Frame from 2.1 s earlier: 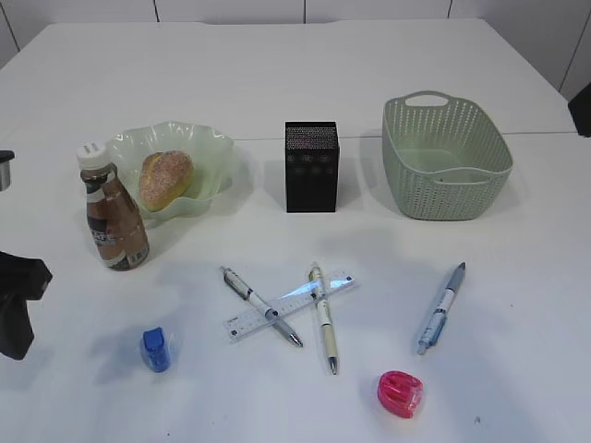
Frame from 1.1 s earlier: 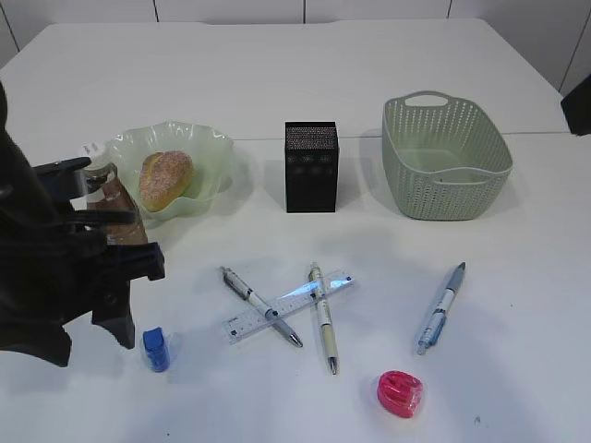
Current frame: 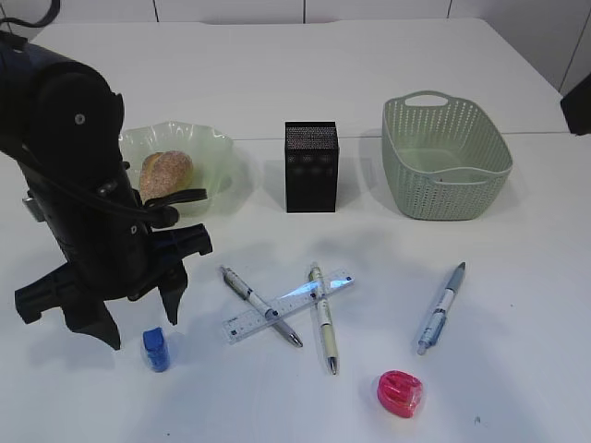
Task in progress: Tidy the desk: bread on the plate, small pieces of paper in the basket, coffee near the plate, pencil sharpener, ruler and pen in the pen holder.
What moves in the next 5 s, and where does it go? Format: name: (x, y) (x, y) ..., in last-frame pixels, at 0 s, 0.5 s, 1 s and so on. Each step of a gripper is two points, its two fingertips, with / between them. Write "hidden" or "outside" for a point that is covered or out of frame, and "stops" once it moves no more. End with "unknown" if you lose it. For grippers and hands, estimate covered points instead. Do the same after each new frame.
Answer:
blue pencil sharpener: (156, 350) (156, 350) (156, 350) (156, 350) (156, 350) (156, 350) (156, 350) (156, 350) (154, 347) (173, 298) (219, 231)
robot's left gripper: (140, 326)/(183, 307) (149, 325)/(190, 305) (148, 324)/(188, 305) (155, 342)/(193, 325) (161, 342)/(192, 328) (157, 343)/(189, 331) (161, 347)/(192, 335) (163, 349)/(190, 339) (165, 344)/(180, 339) (181, 296)/(196, 291) (235, 212)/(249, 210)

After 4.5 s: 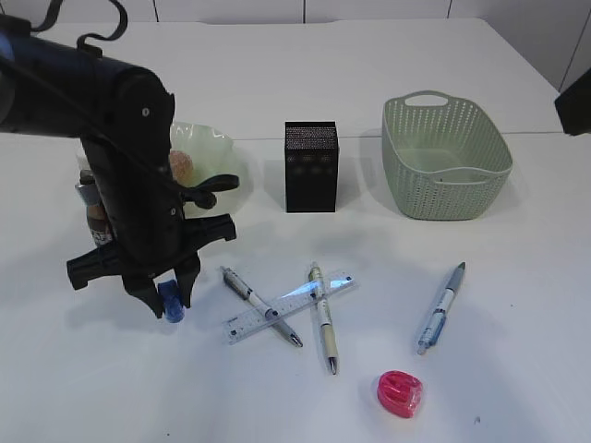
blue pencil sharpener: (171, 301) (218, 233) (248, 188) (264, 165) (287, 126) (297, 110) (303, 109) hidden hidden hidden (309, 114)
robot's left gripper: (181, 298)/(195, 293) (232, 216)/(246, 214) (256, 180)/(269, 183) (279, 149)/(291, 151) (303, 106)/(316, 107) (311, 90)/(323, 90) (315, 93)/(327, 93) (327, 106)/(339, 107) (326, 117)/(337, 118) (319, 98)/(330, 99) (321, 118)/(331, 119)

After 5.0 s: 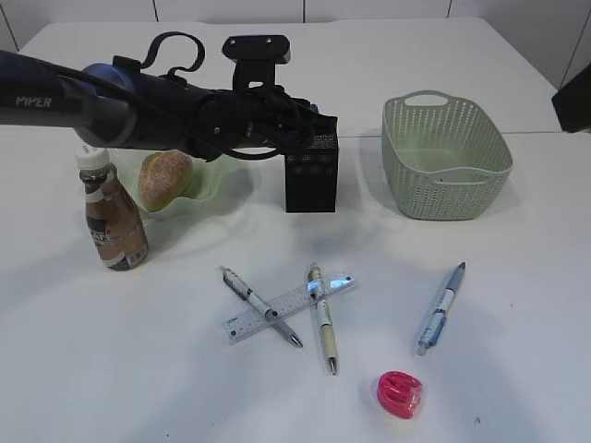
robot's left gripper: (321, 118)/(332, 118) (322, 115)/(333, 116) (326, 117)/(337, 118) (326, 119)/(345, 119) (320, 124)/(342, 126) (271, 83)/(296, 87) (166, 116)/(195, 124) (105, 91)/(135, 101) (11, 169)/(42, 181) outside outside
robot's right gripper: (565, 113)/outside (565, 113)/outside (565, 112)/outside (566, 113)/outside (565, 111)/outside (563, 125)/outside (559, 162)/outside (545, 219)/(587, 201) (494, 276)/(531, 252) (471, 306)/(504, 272) (440, 353)/(469, 313)

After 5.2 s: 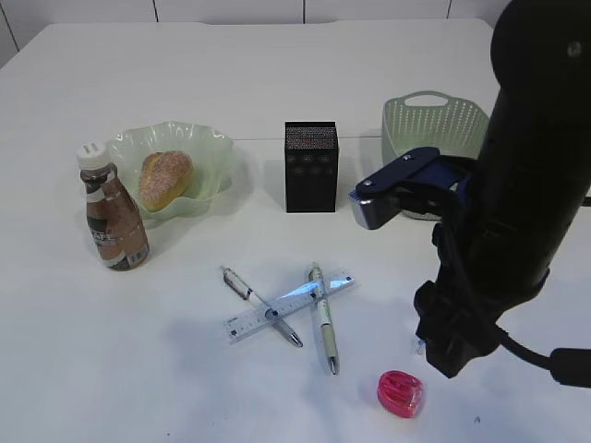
pink pencil sharpener: (400, 393) (400, 393) (400, 393) (400, 393) (400, 393) hidden hidden hidden (400, 402) (377, 355) (341, 263)
robot's right gripper: (443, 366)/(472, 325) (436, 347)/(463, 306) (443, 374)/(467, 331) (421, 401)/(445, 360) (410, 407)/(434, 367) (397, 416)/(417, 373) (393, 411)/(413, 368) (393, 426)/(413, 384) (392, 416)/(406, 387) (393, 402)/(407, 377) (320, 273)/(340, 255)

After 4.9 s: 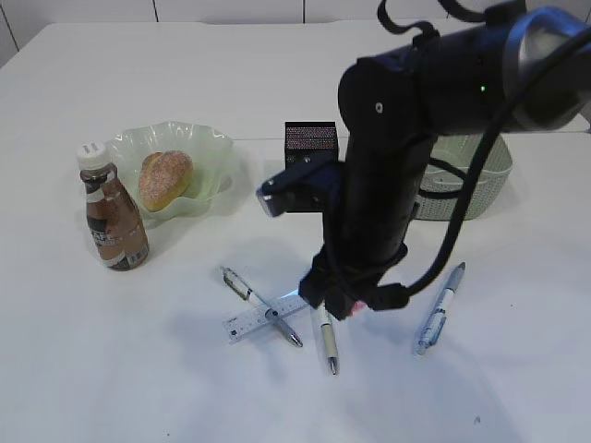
pink pencil sharpener: (348, 295) (318, 159) (339, 96) hidden hidden hidden hidden hidden hidden hidden hidden
robot's right gripper: (341, 317)/(360, 297) (307, 167)/(329, 153) (315, 108)/(338, 98) (297, 132)/(318, 122) (299, 126)/(319, 116) (298, 136)/(317, 126) (295, 135)/(317, 122) (294, 135)/(318, 122) (289, 133)/(317, 116) (307, 123)/(337, 105) (353, 126)/(389, 111)

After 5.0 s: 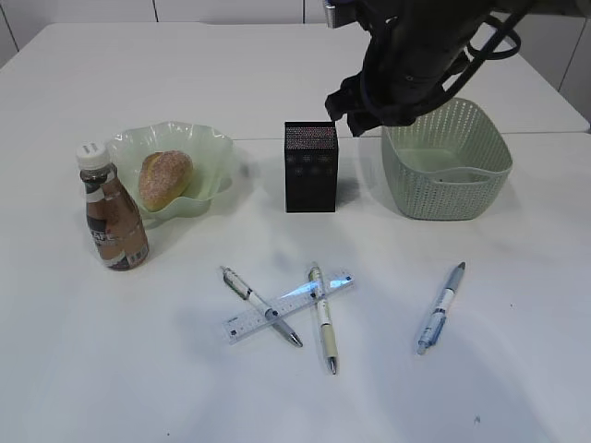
robot's left gripper: outside outside outside outside outside (70, 161)/(93, 173) (182, 166)/(200, 179) (237, 187)/(252, 201) (284, 217)/(297, 231) (283, 251)/(302, 272) (322, 255)/(341, 277)
robot's right gripper: (354, 127)/(391, 112) (373, 187)/(407, 168) (390, 173)/(425, 152) (462, 120)/(506, 96) (519, 244)/(563, 214) (557, 268)/outside outside outside outside stops

